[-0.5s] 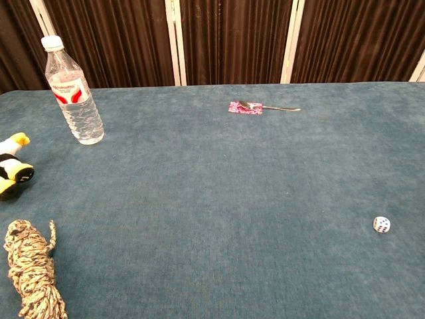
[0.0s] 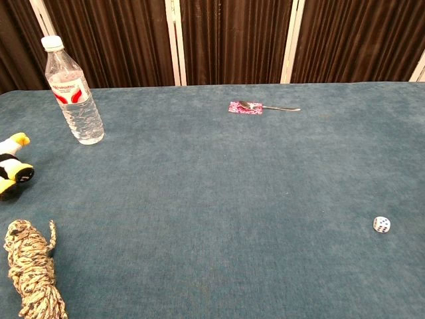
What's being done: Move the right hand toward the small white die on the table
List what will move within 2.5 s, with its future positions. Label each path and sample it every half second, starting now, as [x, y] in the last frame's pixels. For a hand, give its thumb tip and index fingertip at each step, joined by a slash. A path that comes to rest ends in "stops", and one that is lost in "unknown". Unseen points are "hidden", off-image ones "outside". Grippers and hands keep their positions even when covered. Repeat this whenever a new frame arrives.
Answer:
right black robot hand: outside [424, 256]/[402, 209] [424, 264]/[394, 219] [424, 268]/[386, 222] [424, 274]/[384, 228] [424, 282]/[386, 237]

